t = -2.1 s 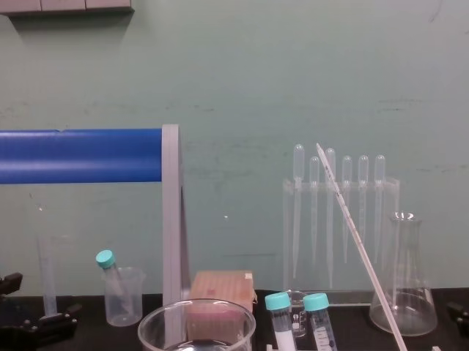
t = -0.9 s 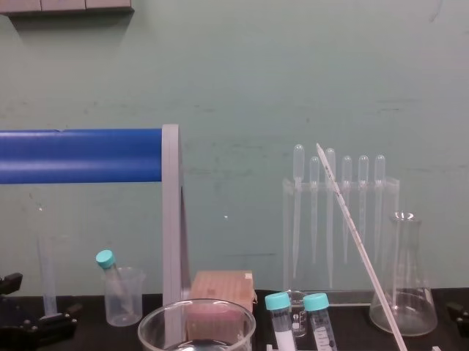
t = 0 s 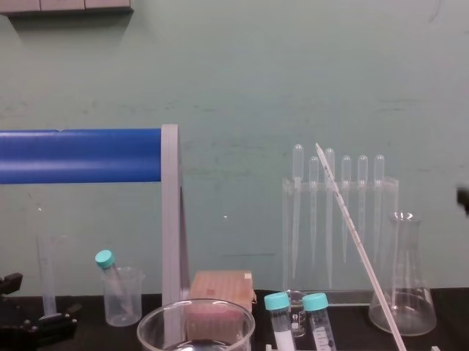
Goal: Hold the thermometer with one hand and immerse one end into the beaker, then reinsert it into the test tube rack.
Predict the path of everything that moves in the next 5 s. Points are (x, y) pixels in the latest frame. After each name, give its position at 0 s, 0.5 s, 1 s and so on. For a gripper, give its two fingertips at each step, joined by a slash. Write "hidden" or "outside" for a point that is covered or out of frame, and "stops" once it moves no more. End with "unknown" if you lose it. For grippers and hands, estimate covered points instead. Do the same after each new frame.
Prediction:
glass thermometer: (367, 263) (367, 263) (367, 263) (367, 263) (367, 263) (367, 263) (367, 263) (367, 263) (368, 263) (369, 263) (367, 248)
right black gripper: (459, 196)/(468, 197) (400, 186)/(425, 187) (341, 176)/(382, 177) (316, 183)/(361, 182) (309, 197)/(352, 194) (306, 205)/(349, 201) (305, 208)/(347, 204) (308, 207)/(345, 204) (317, 207)/(339, 205) (327, 205)/(333, 205) (327, 185)/(333, 185)

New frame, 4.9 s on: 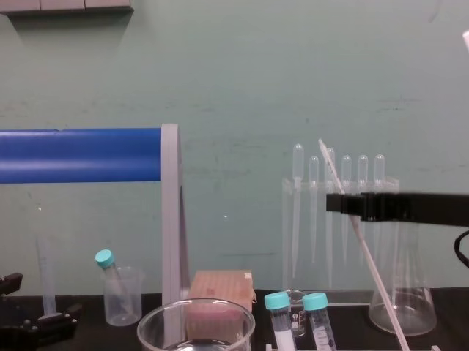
glass thermometer: (370, 260) (355, 199) (289, 102) (215, 104) (184, 158) (176, 198) (176, 214) stops
right black gripper: (328, 203)/(334, 202) (320, 116)/(326, 117) (270, 0)/(278, 1) (204, 0)/(212, 0) (160, 42)/(167, 46) (147, 118)/(155, 121) (146, 135)/(154, 137) stops

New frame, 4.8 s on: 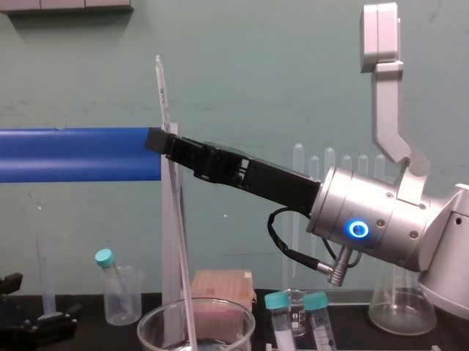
glass thermometer: (177, 216) (177, 216) (177, 216) (177, 216) (177, 216) (177, 216) (177, 216) (177, 216) (177, 216) (177, 215) (189, 193)
right black gripper: (148, 138)/(155, 140) (148, 138)/(155, 140) (148, 138)/(155, 140) (148, 138)/(155, 140) (148, 138)/(155, 140) (148, 138)/(155, 140) (148, 138)/(155, 140) (148, 138)/(155, 140) (148, 138)/(155, 140) (148, 136)/(155, 138) (162, 115)/(169, 117)

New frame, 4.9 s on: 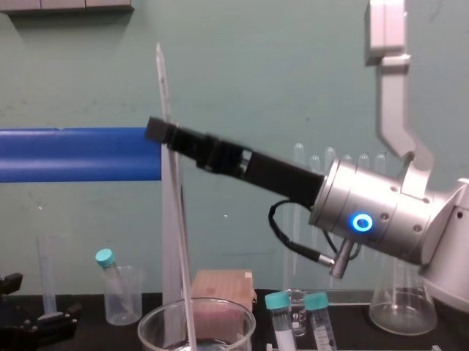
glass thermometer: (177, 207) (234, 136) (291, 66) (374, 117) (438, 163) (424, 187) (410, 210) (403, 232) (403, 244) (403, 247) (388, 253)
right black gripper: (149, 127)/(156, 130) (215, 64)/(223, 65) (282, 0)/(289, 0) (361, 29)/(368, 31) (419, 62)/(426, 65) (401, 100)/(408, 103) (387, 131)/(393, 134) (378, 159)/(384, 161) (375, 176)/(381, 178) (374, 180)/(381, 182) (369, 180)/(382, 181)

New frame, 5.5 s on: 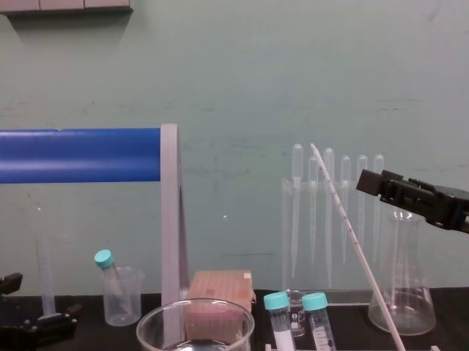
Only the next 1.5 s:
right black gripper: (361, 180)/(383, 180) (359, 180)/(389, 180) (434, 236)/(468, 235) (438, 292)/(468, 285)

